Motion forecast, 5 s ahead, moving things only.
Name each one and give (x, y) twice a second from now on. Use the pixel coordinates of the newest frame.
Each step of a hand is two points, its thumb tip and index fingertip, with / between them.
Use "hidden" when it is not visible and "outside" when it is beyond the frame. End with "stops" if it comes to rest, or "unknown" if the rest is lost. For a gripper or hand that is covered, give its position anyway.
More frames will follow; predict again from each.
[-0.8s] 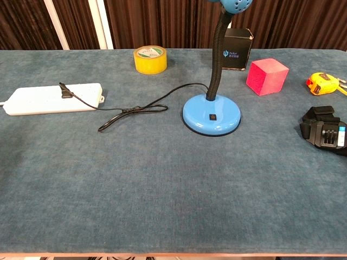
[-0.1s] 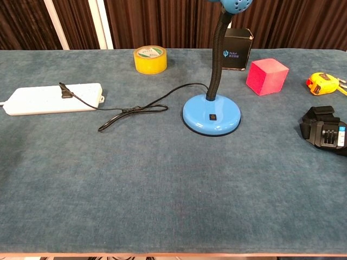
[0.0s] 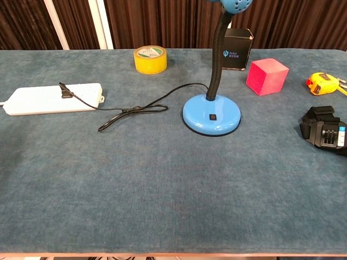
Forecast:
right robot hand: outside outside (310, 111)/(280, 87) (273, 119)/(249, 98) (242, 126)/(222, 106) (237, 129)/(217, 110) (235, 133)/(215, 114) (236, 136)/(216, 117) (235, 138)/(215, 118) (232, 139)/(212, 117) (230, 139)/(210, 117)

